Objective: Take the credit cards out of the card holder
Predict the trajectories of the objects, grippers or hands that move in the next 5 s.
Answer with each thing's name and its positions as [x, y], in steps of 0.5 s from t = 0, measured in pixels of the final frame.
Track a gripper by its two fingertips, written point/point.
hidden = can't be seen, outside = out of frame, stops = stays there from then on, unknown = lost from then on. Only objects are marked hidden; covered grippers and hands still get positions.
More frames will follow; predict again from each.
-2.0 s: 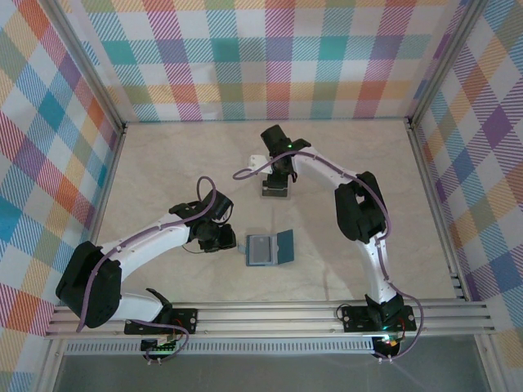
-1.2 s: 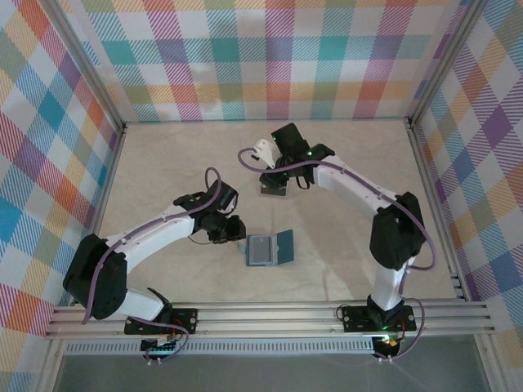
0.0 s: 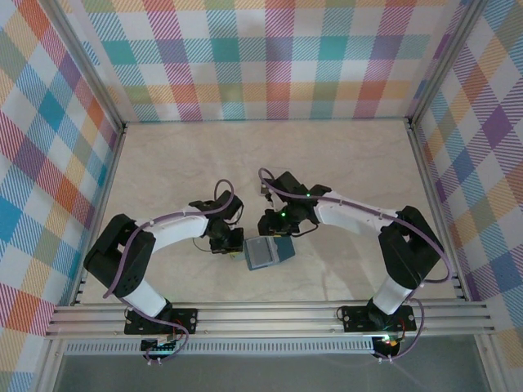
robot's left gripper: [237, 250]/[239, 250] [242, 246]/[244, 246] [251, 231]/[252, 230] [244, 248]/[246, 247] [241, 255]/[242, 255] [242, 255]/[243, 255] [242, 255]/[242, 255] [242, 255]/[242, 255] [242, 255]/[242, 255] [242, 255]/[242, 254] [245, 249]/[246, 248]
robot's right gripper: [261, 234]/[268, 235] [252, 243]/[257, 243] [263, 243]/[269, 243] [262, 247]/[269, 247] [256, 251]/[264, 251] [248, 252]/[253, 253] [251, 252]/[260, 253] [262, 247]/[274, 247] [268, 246]/[281, 245] [279, 244]/[290, 242] [282, 235]/[295, 233]

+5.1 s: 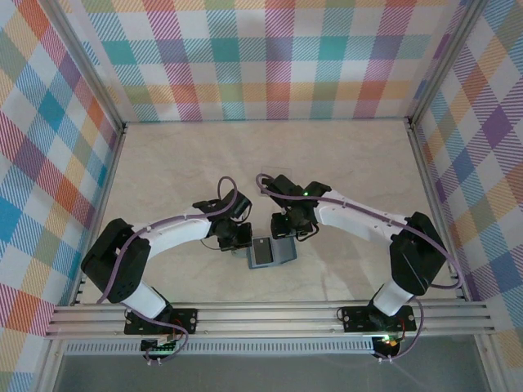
robot's right gripper: [278, 234]/[290, 233] [265, 240]/[272, 241] [262, 243]/[268, 245] [263, 245]/[270, 246] [263, 244]/[272, 245] [263, 240]/[270, 242] [265, 245]/[272, 246] [268, 246]/[275, 247] stops

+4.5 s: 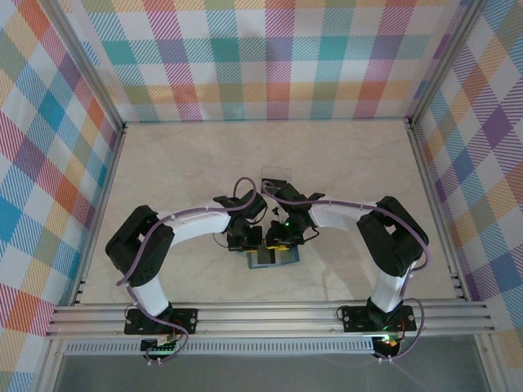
black credit card: [266, 252] [266, 252] [264, 251] [263, 250] [272, 248] [279, 246] [281, 244] [282, 238] [279, 214] [276, 191] [273, 172]
robot's left gripper: [252, 250]/[253, 250] [252, 250]/[252, 250] [252, 250]/[253, 250] [252, 250]/[253, 250] [252, 250]/[253, 250] [252, 250]/[253, 250] [252, 250]/[253, 250] [250, 250]/[253, 249] [246, 246]/[251, 246] [242, 249]/[248, 249] [241, 250]/[247, 249]
robot's right gripper: [269, 247]/[275, 248] [269, 248]/[275, 249] [271, 247]/[274, 249] [269, 245]/[270, 246] [280, 242]/[281, 242] [287, 243]/[287, 243] [281, 242]/[282, 243] [287, 229]/[288, 229] [288, 184]/[288, 184] [278, 171]/[278, 170] [275, 172]/[275, 171]

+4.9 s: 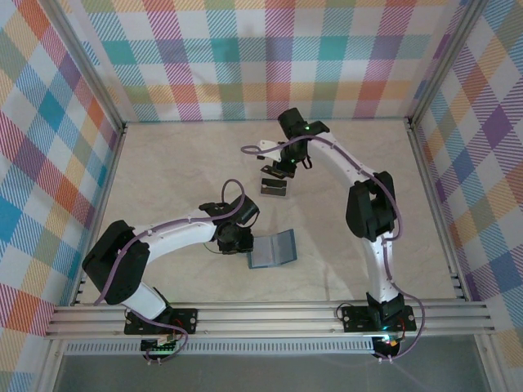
clear plastic card tray: [275, 183] [275, 183] [275, 182] [276, 182] [278, 186] [279, 193] [279, 194] [279, 194] [279, 193] stops
black credit card: [273, 172] [273, 172] [273, 172] [274, 177] [278, 185] [279, 193] stops
robot's right gripper: [275, 170]/[275, 170] [275, 174]/[276, 174] [275, 169]/[275, 168] [274, 174]/[275, 174] [280, 184]/[280, 184] [280, 197]/[280, 193] [279, 189]/[279, 182] [280, 195]/[280, 182] [280, 192]/[280, 178] [277, 188]/[278, 173] [276, 181]/[279, 167]

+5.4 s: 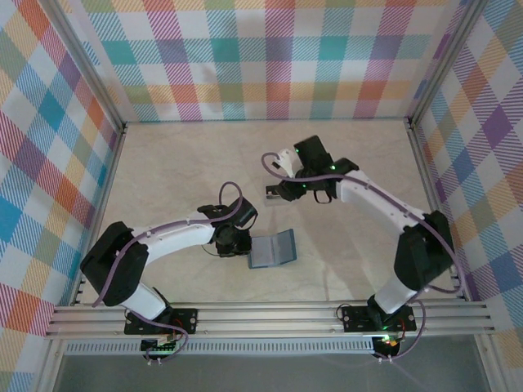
robot's left gripper: [241, 252]/[244, 252] [244, 251]/[246, 251] [246, 252]/[246, 252] [247, 253]/[247, 253] [247, 253]/[247, 253] [247, 253]/[247, 253] [247, 253]/[247, 253] [245, 253]/[245, 253] [247, 249]/[247, 249] [252, 249]/[253, 249] [255, 253]/[255, 253]
robot's right gripper: [280, 189]/[290, 178] [279, 222]/[287, 221] [262, 245]/[266, 246] [251, 249]/[254, 250] [254, 249]/[260, 250] [262, 247]/[275, 248] [273, 246]/[288, 244] [286, 247]/[301, 244] [283, 244]/[297, 242] [270, 244]/[273, 243] [269, 249]/[272, 249]

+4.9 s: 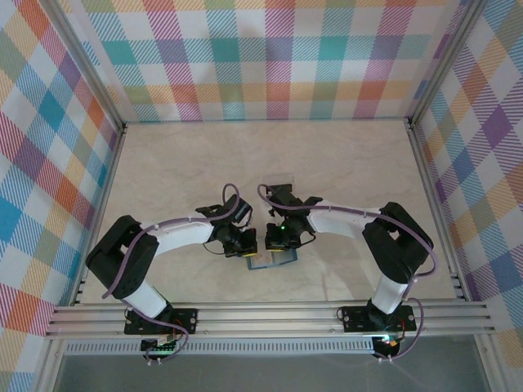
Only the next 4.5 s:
pale pink patterned credit card: [263, 252] [263, 252] [263, 252] [266, 251] [267, 251] [267, 251] [266, 251] [266, 251] [266, 251] [276, 249]
robot's right gripper: [268, 248]/[271, 248] [268, 249]/[271, 250] [266, 247]/[270, 248] [266, 249]/[270, 250] [268, 246]/[274, 247] [269, 246]/[276, 247] [267, 247]/[274, 248] [268, 246]/[272, 248] [267, 247]/[269, 248] [278, 244]/[280, 245]

